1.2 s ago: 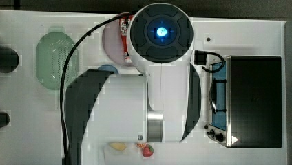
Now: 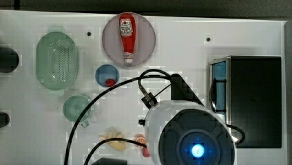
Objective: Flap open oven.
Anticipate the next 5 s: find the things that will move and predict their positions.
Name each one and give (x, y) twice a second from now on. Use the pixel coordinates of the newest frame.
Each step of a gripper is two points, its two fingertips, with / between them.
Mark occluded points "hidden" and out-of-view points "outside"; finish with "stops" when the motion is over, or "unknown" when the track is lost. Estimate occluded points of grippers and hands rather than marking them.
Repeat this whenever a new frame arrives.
blue oven door with black handle: (219, 95) (219, 95) (219, 95) (219, 95) (219, 95) (219, 95) (218, 95) (213, 95) (205, 94) (201, 94) (196, 94)
gripper: (164, 121)/(157, 111) (181, 119)/(173, 111) (214, 113)/(206, 108) (238, 105)/(230, 103) (235, 102)/(226, 101) (229, 102)/(221, 101) (227, 100)/(219, 100) (216, 98)/(209, 98) (197, 95)/(191, 96) (182, 96)/(176, 97) (178, 99)/(172, 99)

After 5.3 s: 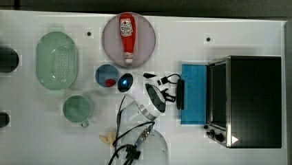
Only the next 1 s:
gripper: (173, 100)/(167, 98) (162, 84)/(156, 79) (161, 90)/(156, 83)

